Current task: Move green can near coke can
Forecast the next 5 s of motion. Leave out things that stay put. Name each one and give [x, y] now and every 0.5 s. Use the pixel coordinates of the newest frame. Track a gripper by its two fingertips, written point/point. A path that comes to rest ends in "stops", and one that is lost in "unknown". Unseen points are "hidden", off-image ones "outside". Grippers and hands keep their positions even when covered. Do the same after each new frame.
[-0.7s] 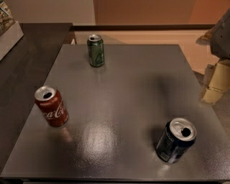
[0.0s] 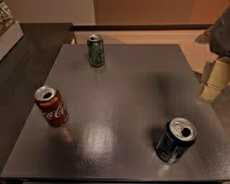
robot gripper: [202, 102]/[196, 41] [183, 93]/[182, 39] [160, 83]/[161, 38] [137, 73]/[138, 37] [119, 67]/[121, 36] [105, 63]/[109, 36] [96, 61]/[101, 36] [87, 60]/[93, 37] [86, 58]/[91, 40] [89, 57]/[93, 44] [93, 54]/[95, 48]

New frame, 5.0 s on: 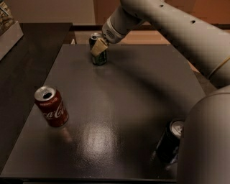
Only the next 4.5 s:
green soda can: [98, 49] [99, 51] [101, 54] [103, 61] [105, 73] [101, 82] [93, 89] [86, 93] [83, 95] [81, 95]
robot gripper: [93, 54]/[95, 48] [95, 56]/[96, 49] [99, 60]/[98, 52] [103, 68]/[100, 58] [105, 80]/[101, 68] [102, 90]/[97, 78] [94, 96]/[89, 84] [86, 100]/[82, 88] [83, 102]/[79, 90] [81, 104]/[77, 91]

